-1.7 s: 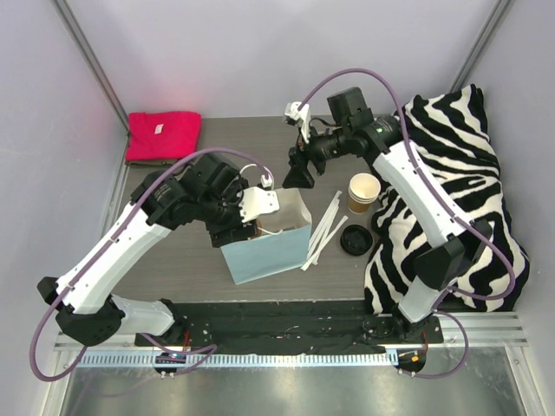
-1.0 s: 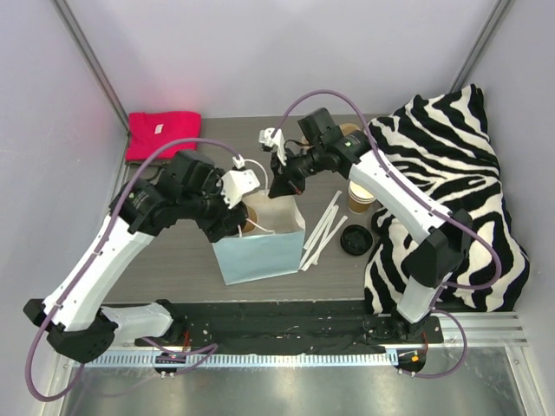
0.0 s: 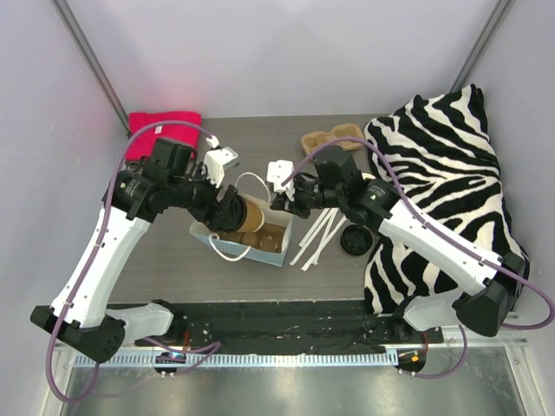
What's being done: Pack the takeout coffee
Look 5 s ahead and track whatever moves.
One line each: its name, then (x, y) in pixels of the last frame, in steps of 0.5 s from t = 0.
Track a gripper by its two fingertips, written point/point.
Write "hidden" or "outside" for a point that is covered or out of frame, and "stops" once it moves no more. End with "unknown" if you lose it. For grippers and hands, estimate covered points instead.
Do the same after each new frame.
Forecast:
light blue paper bag: (244, 231) (246, 231) (246, 232) (244, 232) (244, 228) (239, 232) (237, 231) (233, 235) stops
brown coffee cup with black lid: (243, 215) (238, 227) (236, 231) (234, 230) (228, 230) (219, 229) (218, 227) (219, 232) hidden hidden hidden
brown cardboard cup carrier: (253, 236) (253, 238) (251, 238) (249, 237) (245, 232) (241, 231) (239, 230) (238, 233) (238, 236) stops
robot's left gripper: (221, 208)/(237, 223) (215, 221)/(231, 238) (214, 222)/(230, 240) (215, 221)/(231, 240) (209, 221)/(226, 240) (194, 225)/(213, 243) (192, 225)/(209, 245) (198, 216)/(213, 237) (199, 225)/(211, 247) (205, 220)/(216, 242) (211, 221)/(220, 243)
robot's right gripper: (272, 204)/(272, 204) (268, 202)/(269, 201) (253, 208)/(262, 191) (247, 210)/(257, 186) (248, 190)/(248, 190) (252, 211)/(252, 211) (245, 209)/(245, 209) (239, 211)/(239, 211) (240, 218)/(240, 218) (242, 216)/(242, 215) (244, 214)/(244, 214)

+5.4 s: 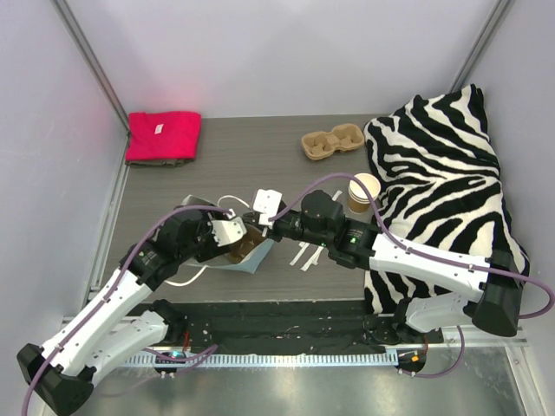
light blue paper bag: (227, 237) (221, 237) (218, 239) (214, 240) (215, 243) (218, 246) (218, 243) (220, 232) (223, 229) (227, 232) (225, 227)
brown coffee cup with black lid: hidden hidden hidden hidden hidden (213, 241) (213, 238) (215, 227) (218, 226) (220, 233) hidden
brown cardboard cup carrier: (236, 243) (231, 244) (227, 244) (224, 244) (223, 247) hidden hidden (225, 238) (226, 239) (228, 241) hidden
robot's left gripper: (205, 218)/(215, 241) (202, 219)/(213, 241) (203, 221)/(215, 242) (194, 225)/(205, 248) (198, 226)/(207, 251) (200, 236)/(207, 260) (200, 234)/(208, 258) (201, 216)/(211, 240) (195, 217)/(209, 238) (196, 224)/(212, 243) (198, 223)/(213, 242)
robot's right gripper: (243, 216)/(243, 216) (241, 218)/(241, 218) (242, 218)/(242, 218) (241, 215)/(241, 215) (242, 211)/(242, 211) (238, 211)/(242, 195) (230, 213)/(232, 206) (237, 196)/(237, 196) (246, 191)/(246, 191) (246, 193)/(247, 190) (239, 204)/(243, 187)

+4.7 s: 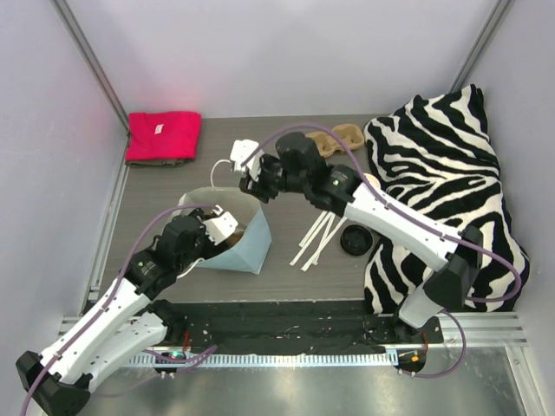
light blue paper bag: (226, 231) (224, 226) (223, 221) (225, 219) (225, 220) (223, 224) (224, 220) (228, 215) (224, 215) (220, 216) (224, 213)
brown coffee cup with black lid: (220, 234) hidden hidden hidden (223, 221) (223, 217) (228, 214) (232, 213) (232, 208) (231, 203) (232, 197)
brown cardboard cup carrier: (228, 240) hidden hidden hidden (230, 227) hidden hidden (232, 221) (229, 218) (226, 215) (229, 213)
robot's left gripper: (197, 224)/(213, 243) (198, 223)/(214, 242) (198, 207)/(215, 227) (202, 205)/(221, 222) (204, 215)/(223, 232) (205, 212)/(226, 225) (213, 208)/(234, 220) (220, 207)/(241, 217) (213, 195)/(234, 196) (212, 191)/(232, 192) (216, 189)/(235, 194)
robot's right gripper: (243, 189)/(248, 173) (242, 207)/(244, 199) (244, 188)/(244, 188) (245, 184)/(245, 184) (250, 184)/(250, 184) (253, 181)/(253, 181) (249, 182)/(249, 182) (250, 187)/(250, 187) (251, 186)/(251, 186) (255, 184)/(255, 184) (257, 185)/(257, 185)

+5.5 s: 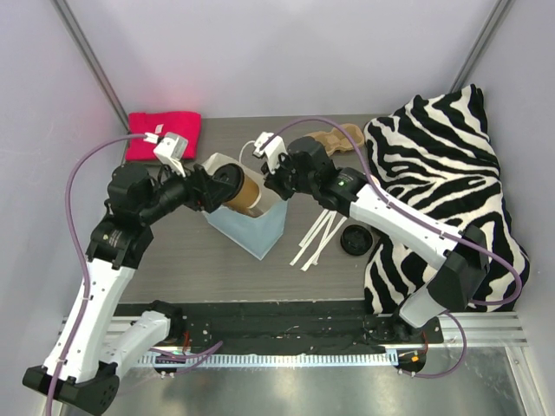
light blue paper bag: (245, 206) (243, 218) (254, 221) (259, 222) (261, 222) (261, 222) (261, 222) (261, 222) (260, 222) (260, 220) (261, 216)
brown coffee cup with black lid: (238, 186) (227, 178) (202, 153) (197, 178) (198, 218) (193, 227) (191, 230) (189, 223) (191, 163) (203, 161) (226, 186)
brown cardboard cup carrier: (245, 211) (244, 219) (255, 226) (262, 229) (266, 230) (266, 230) (266, 230) (266, 230) (266, 229) (266, 227) (267, 222)
white wrapped straw: (314, 234) (314, 234) (315, 235) (316, 236) (317, 237) (317, 237) (317, 237) (317, 237) (317, 237) (319, 235) (323, 225)
robot's left gripper: (215, 178)/(233, 185) (207, 162)/(227, 178) (187, 138)/(210, 153) (181, 187)/(201, 193) (185, 208)/(203, 216) (180, 215)/(198, 225) (176, 219)/(196, 231) (177, 218)/(194, 229) (172, 156)/(190, 167) (178, 148)/(196, 160) (207, 172)/(219, 190)
robot's right gripper: (267, 183)/(267, 183) (263, 188)/(263, 188) (279, 195)/(279, 195) (283, 195)/(283, 195) (282, 194)/(282, 194) (282, 194)/(282, 194) (283, 194)/(283, 194) (283, 194)/(283, 194) (282, 193)/(282, 193) (281, 192)/(281, 192) (279, 185)/(279, 185)

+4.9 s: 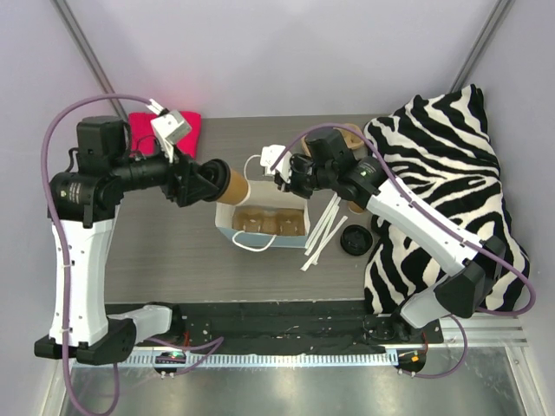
light blue paper bag: (262, 216) (254, 218) (246, 237) (244, 236) (243, 237) (242, 242) (240, 245) (240, 240) (243, 233) (241, 232) (237, 234)
brown coffee cup with black lid: (225, 184) (231, 207) (228, 224) (230, 230) (238, 233) (251, 234) hidden hidden hidden hidden hidden
brown cardboard cup carrier: (268, 222) (260, 225) (252, 240) (251, 235) (250, 234) (248, 236) (246, 237) hidden hidden (238, 245) (234, 245)
robot's left gripper: (205, 171)/(217, 188) (213, 194)/(224, 214) (216, 210)/(224, 232) (217, 222)/(223, 246) (229, 224)/(231, 247) (250, 226)/(249, 248) (255, 228)/(251, 249) (258, 226)/(254, 248) (261, 226)/(257, 246) (258, 221)/(254, 244) (253, 222)/(250, 254)
robot's right gripper: (279, 186)/(279, 186) (269, 187)/(269, 187) (259, 205)/(259, 205) (259, 202)/(259, 202) (257, 207)/(257, 207) (252, 211)/(252, 211) (252, 215)/(252, 215) (255, 214)/(255, 214) (257, 211)/(257, 211) (257, 205)/(257, 205) (254, 201)/(254, 201)

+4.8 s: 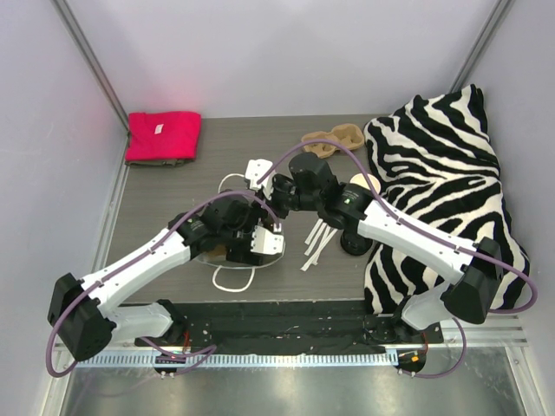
light blue paper bag: (238, 233) (237, 236) (236, 233) (237, 233) (238, 232) (238, 226) (237, 219) (235, 214) (234, 213) (232, 207) (236, 205)
robot's left gripper: (253, 221)/(250, 252) (253, 224)/(249, 256) (251, 224)/(248, 256) (248, 213)/(248, 247) (240, 205)/(244, 240) (230, 184)/(240, 215) (221, 173)/(233, 187) (216, 166)/(231, 175) (211, 153)/(232, 157) (190, 137)/(218, 136) (178, 138)/(208, 137)
robot's right gripper: (254, 201)/(254, 201) (253, 201)/(253, 201) (251, 200)/(251, 200) (253, 201)/(253, 201) (256, 199)/(256, 199) (260, 191)/(260, 191) (263, 182)/(263, 182) (261, 178)/(261, 178) (260, 177)/(260, 177) (259, 171)/(259, 171) (253, 170)/(257, 152)

